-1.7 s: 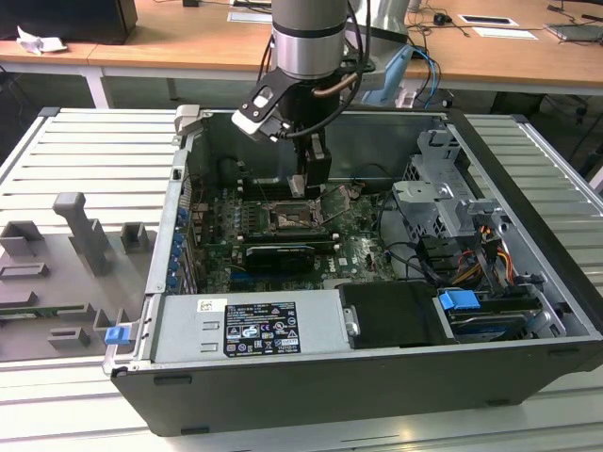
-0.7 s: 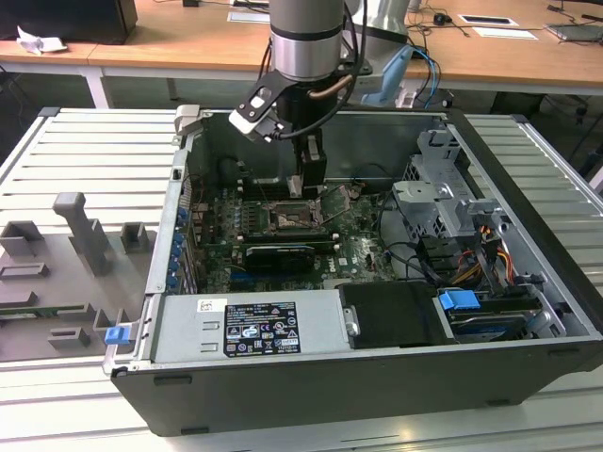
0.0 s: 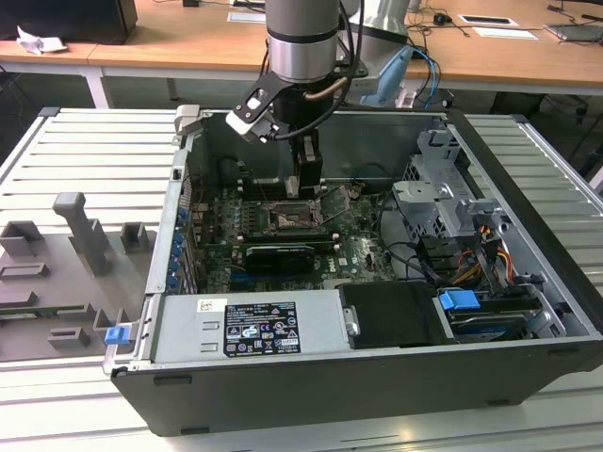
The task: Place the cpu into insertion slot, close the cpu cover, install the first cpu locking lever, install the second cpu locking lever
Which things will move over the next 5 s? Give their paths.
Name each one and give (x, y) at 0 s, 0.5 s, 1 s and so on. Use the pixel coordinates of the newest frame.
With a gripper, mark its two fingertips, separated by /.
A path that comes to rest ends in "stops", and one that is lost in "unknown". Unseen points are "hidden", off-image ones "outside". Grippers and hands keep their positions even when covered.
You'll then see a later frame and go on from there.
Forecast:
silver CPU chip: (301, 186) (301, 188) (300, 189) (300, 190) (299, 191) (298, 192) (298, 192) (298, 193) (298, 194) (297, 196) (296, 199)
gripper: (306, 202)/(302, 182) (306, 204)/(301, 184) (306, 205)/(301, 185) (305, 206)/(301, 187) (304, 207)/(300, 187) (304, 208)/(300, 188) (304, 208)/(300, 189) (303, 209)/(300, 189) (303, 210)/(299, 190) (303, 211)/(299, 191) (300, 215)/(297, 195)

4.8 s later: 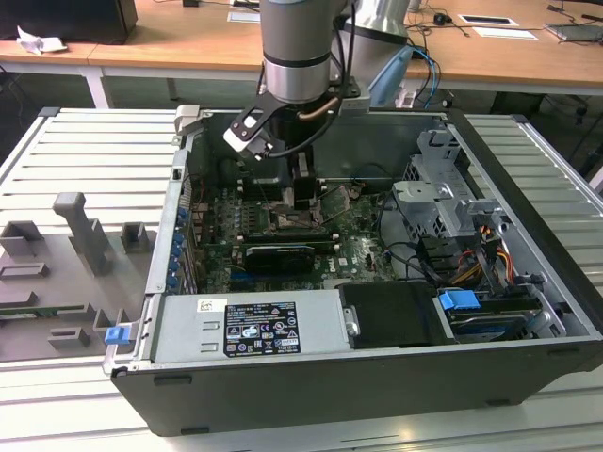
silver CPU chip: (297, 198) (296, 202) (295, 206) (294, 210) stops
metal CPU socket cover: (334, 203) (334, 203) (334, 203) (334, 203) (334, 203) (334, 203) (333, 203) (333, 203) (333, 203) (321, 205) (306, 209)
gripper: (302, 213)/(298, 194) (298, 217)/(295, 197) (297, 221)/(294, 202) (296, 225)/(293, 205) (295, 227)/(293, 208) (295, 228)/(292, 209) (294, 228)/(292, 210) (294, 230)/(292, 211) (294, 231)/(292, 212) (294, 232)/(292, 210) (294, 228)/(291, 206)

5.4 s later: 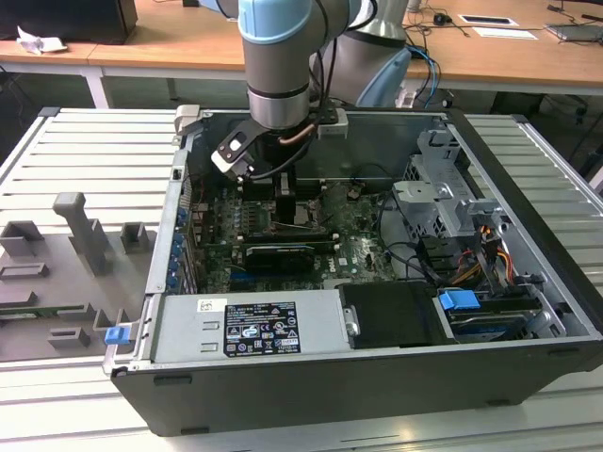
gripper: (288, 228)/(286, 206) (284, 226)/(282, 204) (281, 223)/(279, 200) (275, 223)/(274, 200) (274, 222)/(273, 199) (276, 220)/(275, 196) (282, 219)/(280, 197) (288, 216)/(287, 202) (291, 210)/(291, 210) stops

